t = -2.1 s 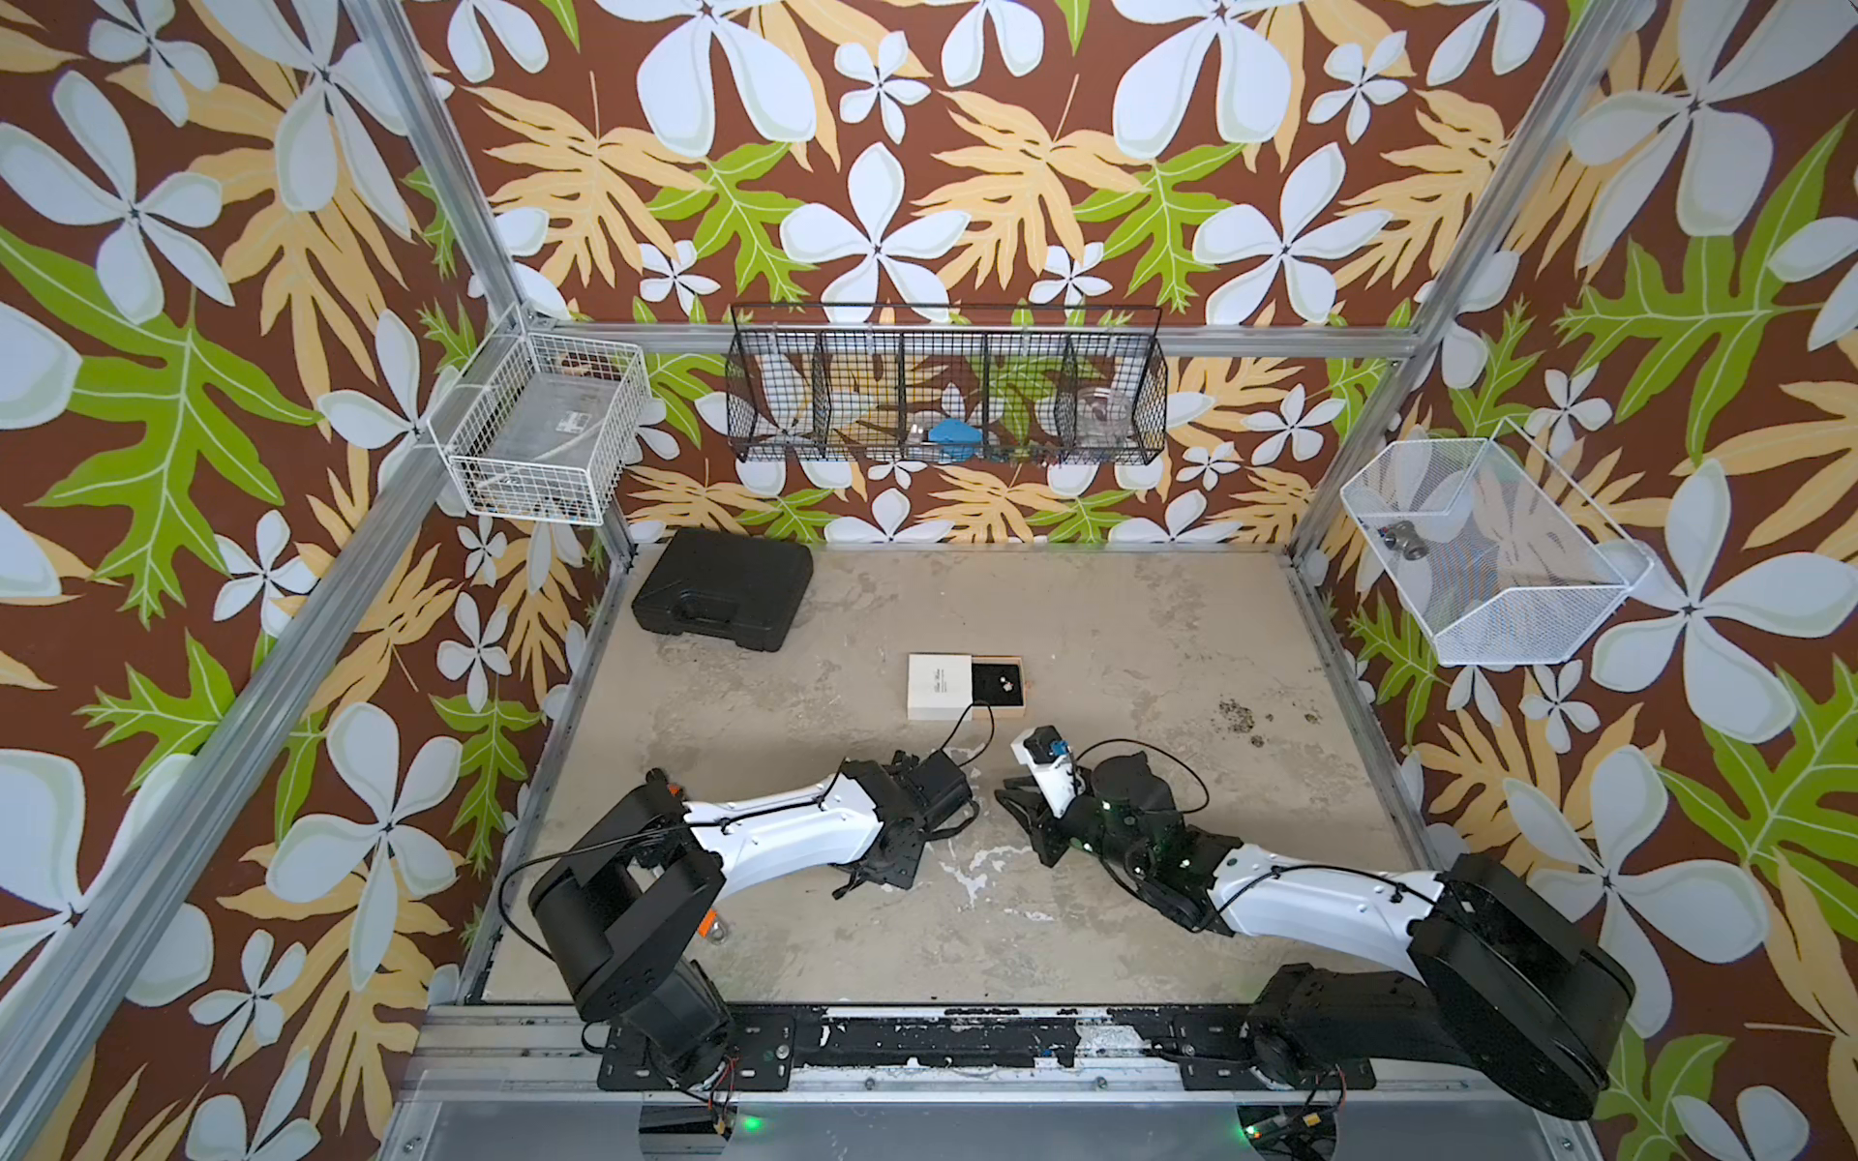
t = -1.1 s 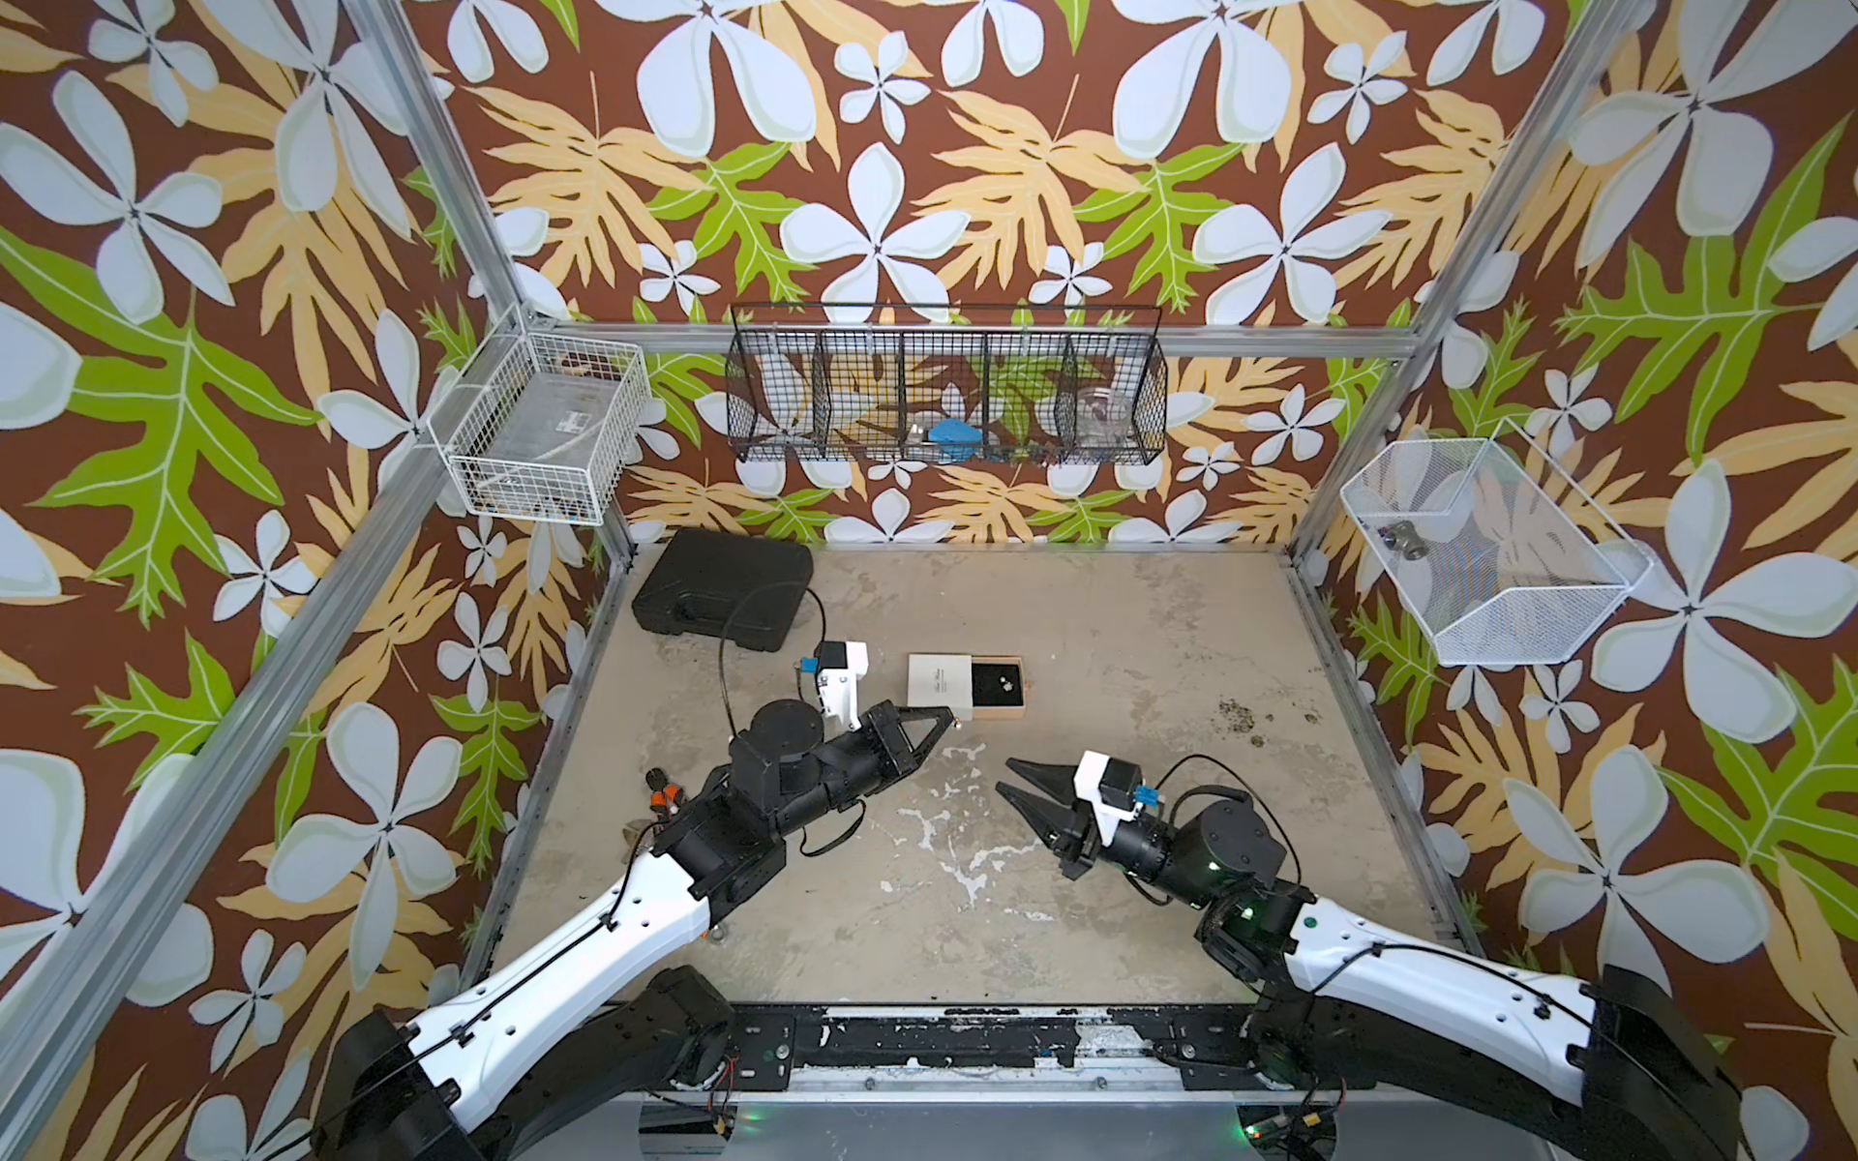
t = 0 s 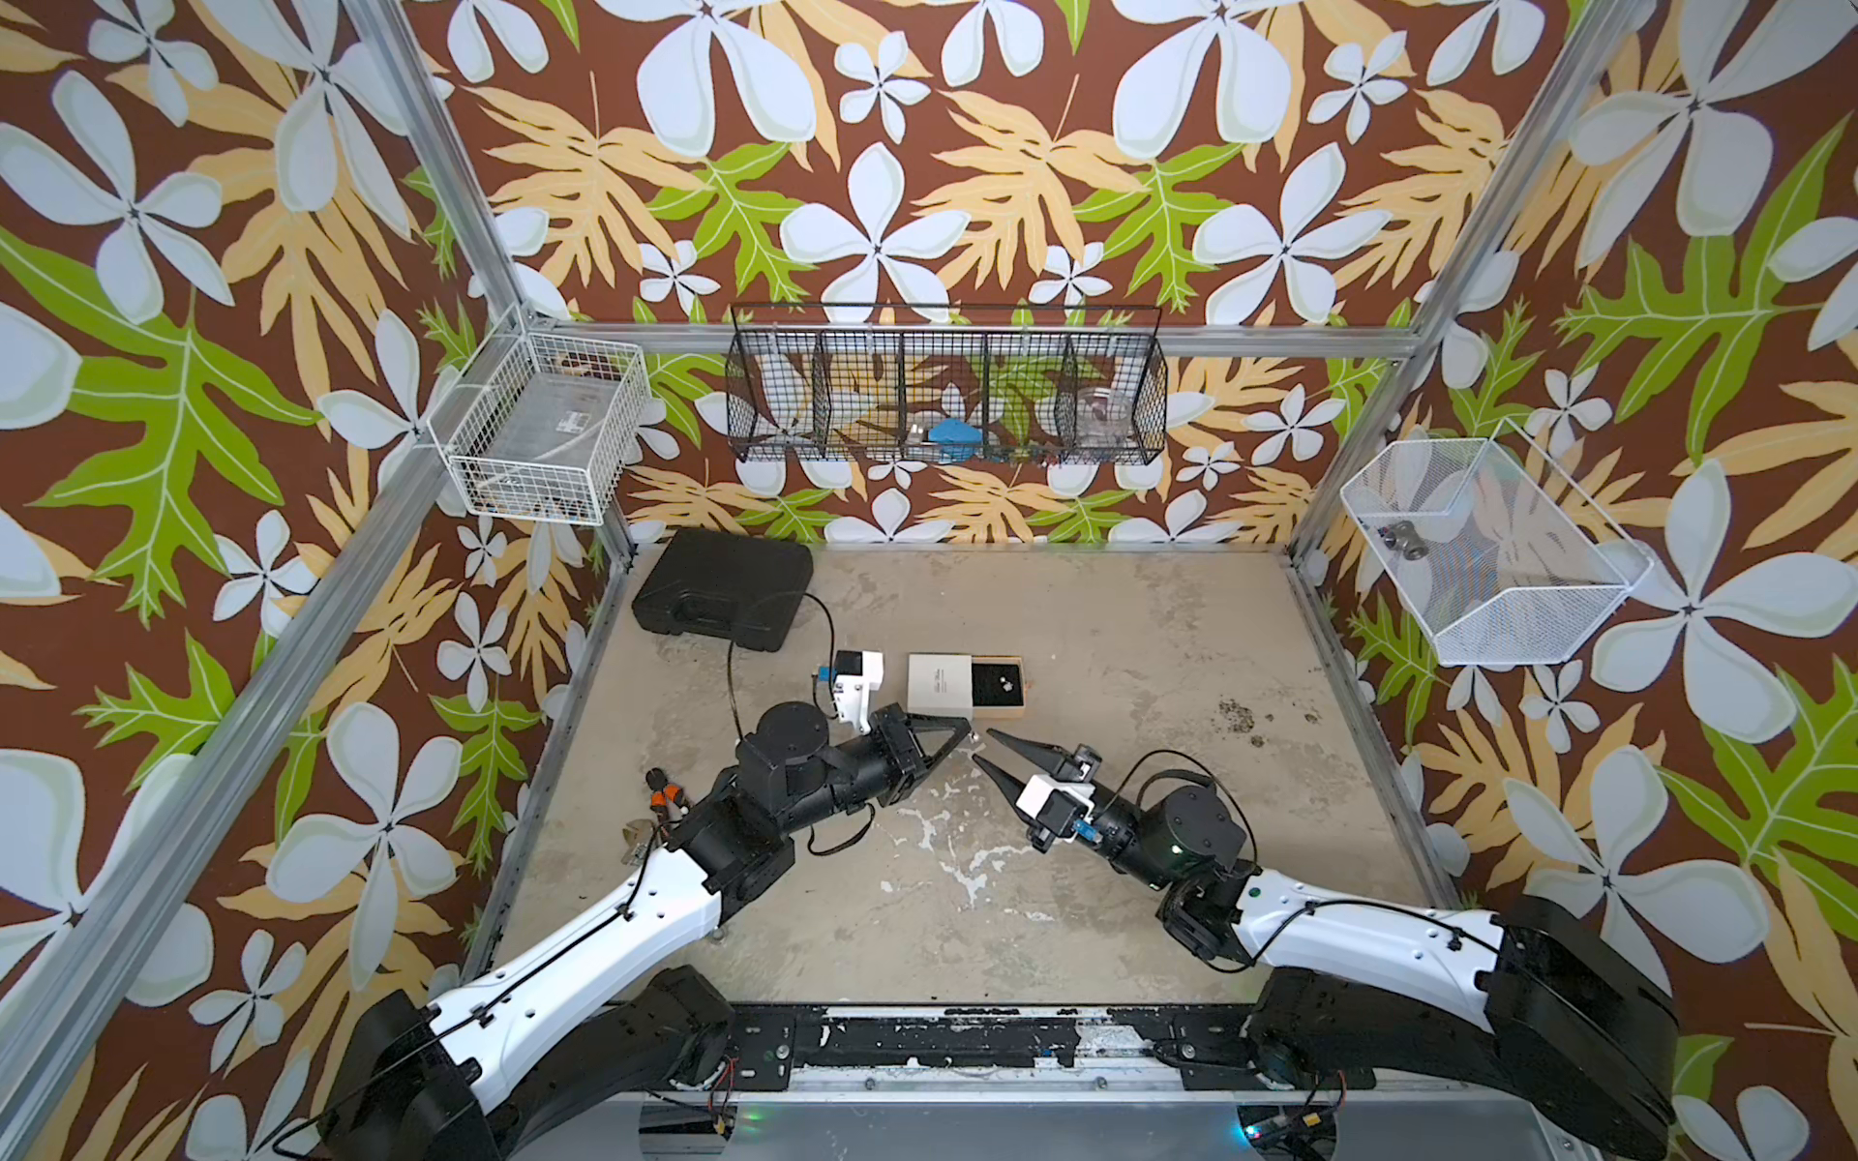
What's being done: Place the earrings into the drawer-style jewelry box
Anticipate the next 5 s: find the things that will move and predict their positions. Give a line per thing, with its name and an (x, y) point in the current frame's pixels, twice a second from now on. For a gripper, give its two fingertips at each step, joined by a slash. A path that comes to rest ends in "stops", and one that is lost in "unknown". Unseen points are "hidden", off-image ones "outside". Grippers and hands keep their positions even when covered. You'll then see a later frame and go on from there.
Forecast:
robot's left gripper: (966, 725)/(967, 724) (967, 725)/(967, 724) (967, 726)/(968, 725) (968, 727)/(968, 726) (902, 698)/(924, 681) (827, 709)/(861, 694) (812, 724)/(848, 710) stops
robot's right gripper: (975, 754)/(988, 733) (970, 747)/(979, 733) (972, 743)/(978, 734) (974, 739)/(976, 735) (999, 684)/(1000, 682) (998, 649)/(1000, 648) (987, 672)/(988, 670) stops

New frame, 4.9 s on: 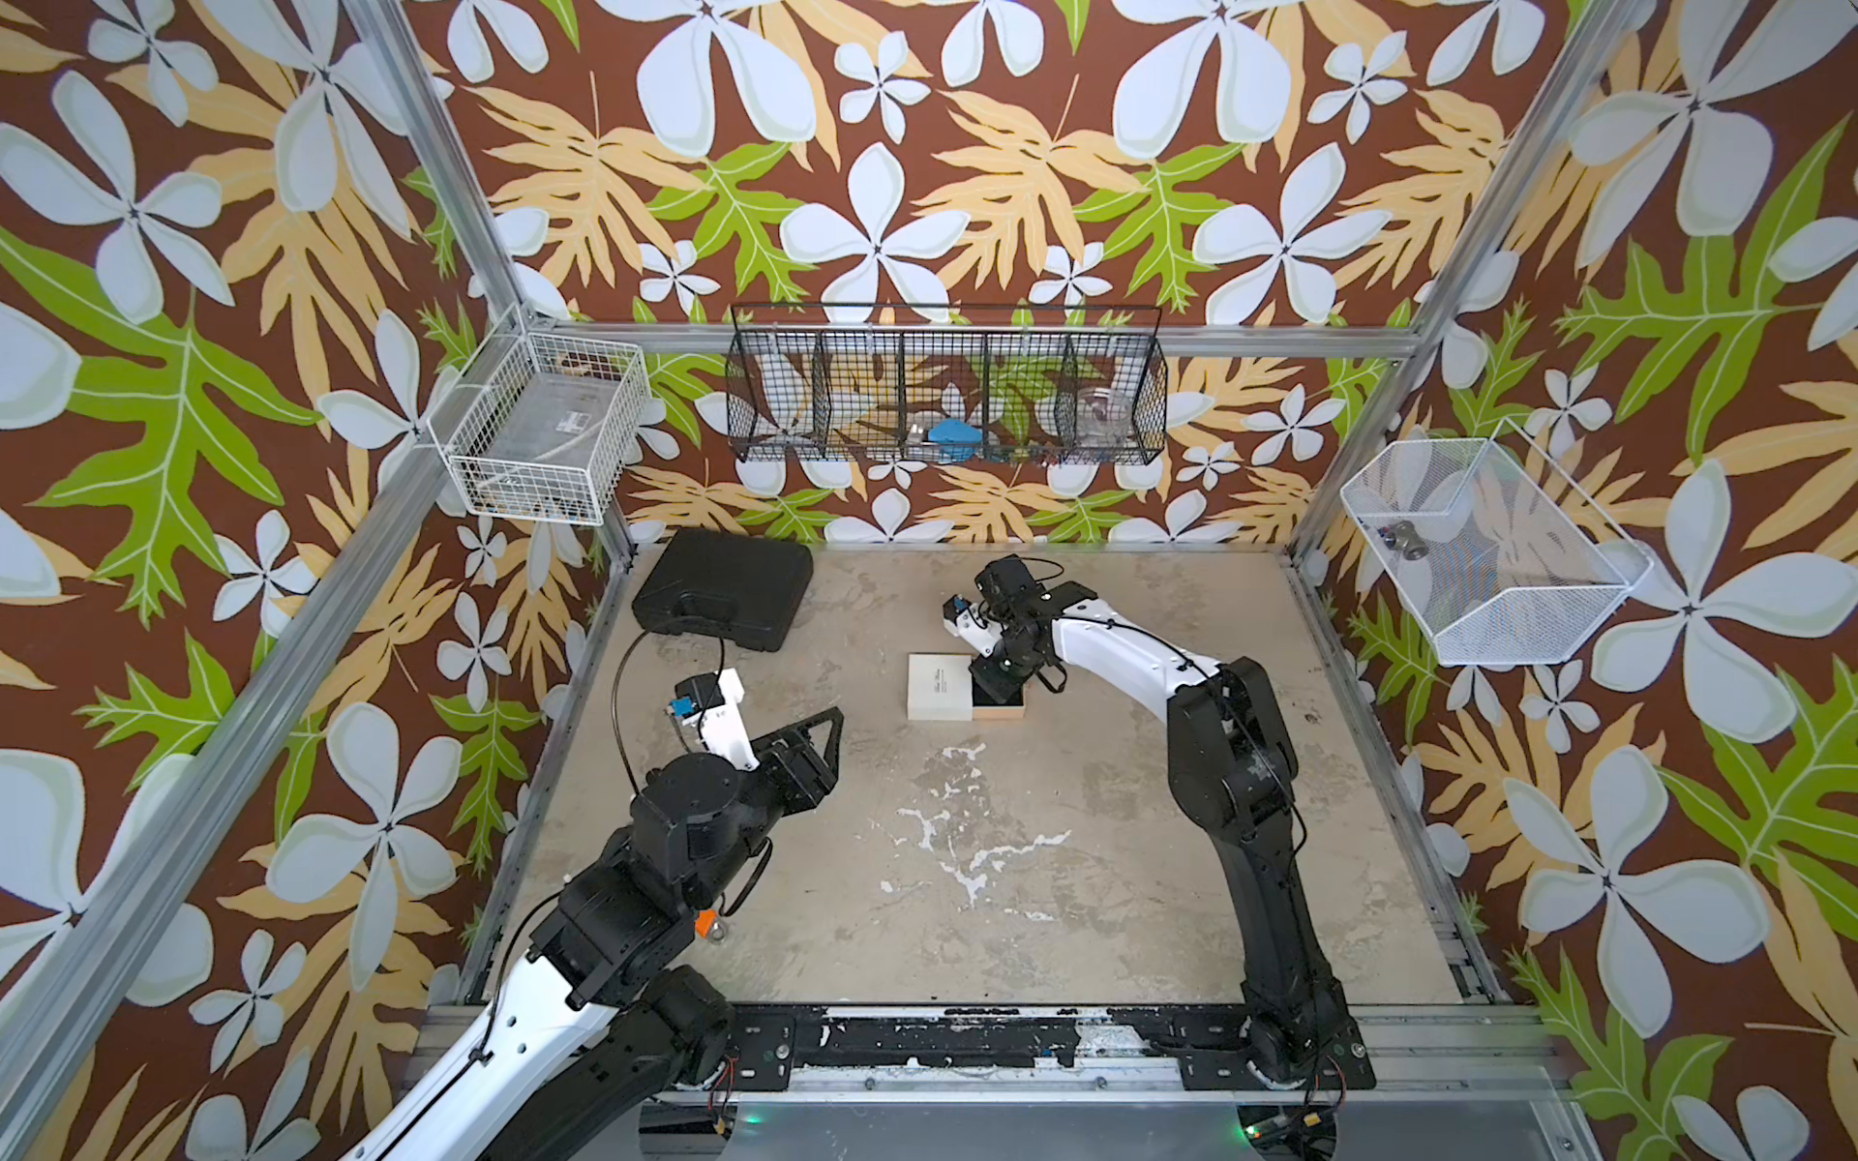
robot's left gripper: (802, 728)/(840, 714) (801, 729)/(839, 715) (800, 730)/(838, 715) (803, 733)/(841, 719) (808, 740)/(846, 726) (810, 743)/(849, 728) (811, 743)/(851, 728) (814, 744)/(853, 729) (851, 734)/(896, 720) (875, 697)/(922, 677) (902, 690)/(948, 669)
robot's right gripper: (988, 683)/(989, 681) (988, 686)/(989, 685) (982, 685)/(983, 684) (981, 684)/(982, 683) (973, 681)/(982, 672) (985, 674)/(988, 670) (981, 674)/(984, 672) (981, 678)/(983, 675) (1015, 656)/(1022, 652) stops

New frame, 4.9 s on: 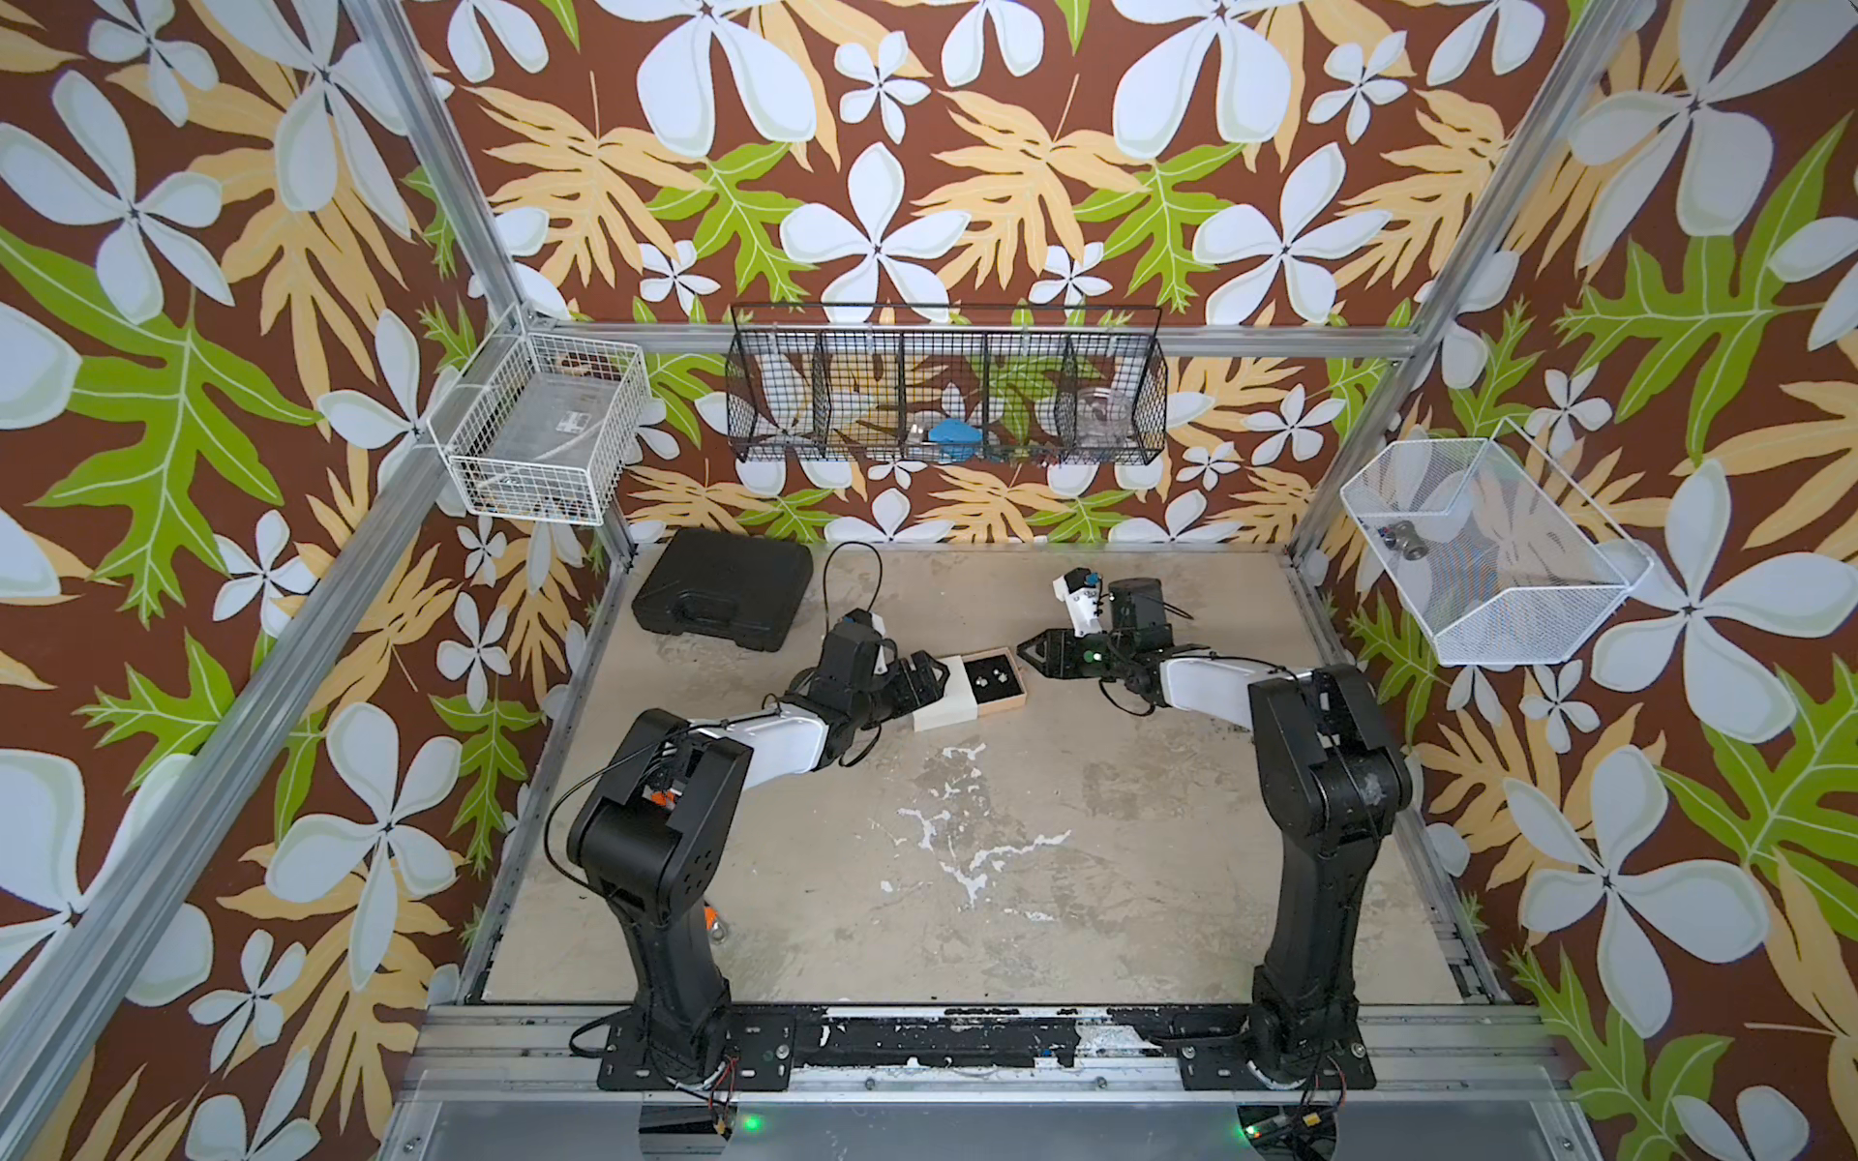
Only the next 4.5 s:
robot's left gripper: (901, 691)/(947, 671) (908, 688)/(953, 668) (914, 684)/(957, 664) (918, 685)/(959, 665) (921, 687)/(961, 667) (924, 687)/(963, 667) (926, 689)/(964, 669) (863, 658)/(915, 637) (691, 697)/(762, 669) (650, 725)/(723, 695)
robot's right gripper: (1019, 649)/(1037, 649) (1006, 657)/(1024, 656) (1003, 669)/(1021, 669) (1001, 672)/(1019, 672) (991, 674)/(1009, 674) (980, 677)/(997, 677) (973, 678)/(990, 678) (1029, 663)/(1050, 664) (1151, 659)/(1202, 663) (1212, 675)/(1272, 686)

